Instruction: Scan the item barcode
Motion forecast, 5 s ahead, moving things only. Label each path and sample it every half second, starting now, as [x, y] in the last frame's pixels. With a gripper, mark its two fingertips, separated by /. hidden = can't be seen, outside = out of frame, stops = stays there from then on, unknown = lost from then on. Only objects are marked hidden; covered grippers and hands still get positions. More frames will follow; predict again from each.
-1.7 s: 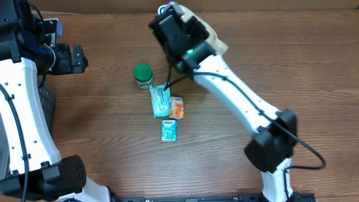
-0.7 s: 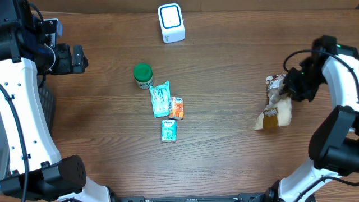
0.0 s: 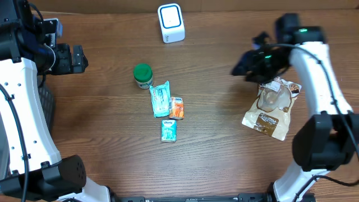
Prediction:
small orange tissue pack: [177, 108] [177, 108] [176, 108] [174, 107] [181, 108] [190, 103] [197, 103] [198, 104] [198, 104] [199, 104] [178, 80]
robot's right gripper: [230, 75]/[242, 79] [192, 105]/[201, 107] [180, 115]/[186, 118] [176, 116]/[177, 116] [187, 119]/[187, 119] [199, 107]/[199, 107] [199, 106]/[205, 104] [200, 101]/[211, 104] [198, 110]/[208, 115] [202, 113]/[202, 113] [182, 87]/[182, 87]

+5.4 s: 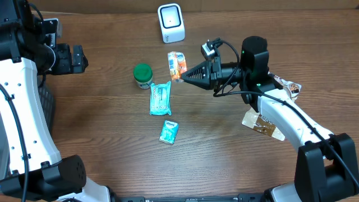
small orange tissue pack: [177, 66] [176, 70] [178, 46] [181, 21] [181, 5] [173, 17] [174, 24] [177, 57] [221, 72] [252, 100] [249, 100]
robot's right gripper: [183, 78]/[183, 78] [181, 83]/[181, 83] [199, 86]/[199, 86] [201, 13]/[201, 13] [185, 12]/[185, 12] [181, 24]/[181, 24] [179, 29]/[179, 29] [187, 64]/[187, 64] [230, 79]/[230, 79] [254, 98]/[262, 100] [224, 97]/[230, 99]

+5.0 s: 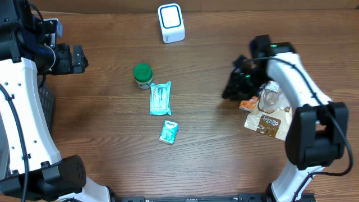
small teal tissue pack: [169, 132] [169, 132] [169, 132] [183, 125] [205, 114] [206, 110] [206, 109] [198, 105] [193, 103] hidden [197, 102]
robot's right gripper: [224, 97]/[230, 99] [177, 119]/[185, 117] [143, 135]/[153, 131] [156, 142]/[167, 139] [188, 124]/[200, 122] [208, 118]/[221, 116] [223, 117]/[228, 117] [201, 92]/[206, 92] [183, 93]/[189, 93] [181, 99]/[181, 99] [192, 118]/[192, 118]

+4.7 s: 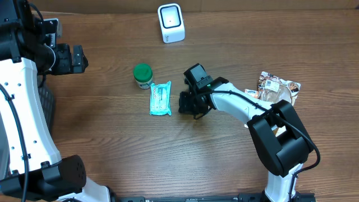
small teal tissue pack: hidden [197, 102] [197, 102] [197, 102] [197, 102] [190, 86] [181, 65] [187, 60] [175, 75] [181, 96] [189, 28]
robot's right gripper: [182, 109]/[182, 109] [202, 111]/[202, 111] [201, 106]/[211, 107] [199, 109]/[207, 111] [199, 111]/[202, 112] [188, 109]/[188, 109] [186, 77]/[186, 77] [194, 70]/[194, 70] [181, 87]/[181, 87] [184, 108]/[184, 108] [195, 37]/[195, 37]

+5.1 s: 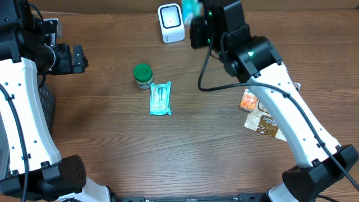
small teal tissue pack: [191, 10] hidden [170, 12] [169, 22] [170, 31] [211, 60] [249, 91] hidden hidden [253, 96] [253, 96]
robot's right gripper: [196, 19]/[197, 19] [186, 4]/[187, 4] [176, 20]/[176, 20] [176, 25]/[177, 24] [181, 46]/[181, 46] [220, 66]/[220, 66] [253, 100]/[254, 100] [241, 93]/[265, 101] [197, 82]/[209, 83] [148, 99]/[149, 98] [153, 110]/[159, 109]

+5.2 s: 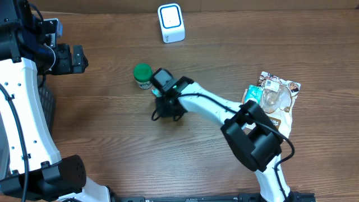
light teal wet wipes packet: [165, 97] [171, 92] [174, 90] [174, 90] [174, 90] [172, 90] [172, 90] [209, 92] [232, 93] [225, 95] [225, 95]
robot's right gripper: [167, 113]/[170, 112] [192, 99]/[197, 100] [179, 85]/[191, 83] [182, 83]/[186, 82] [184, 84]/[194, 84] [183, 90]/[190, 90] [183, 92]/[184, 92] [208, 88]/[208, 88] [246, 92]/[247, 92] [217, 99]/[224, 97] [187, 108]/[200, 103]

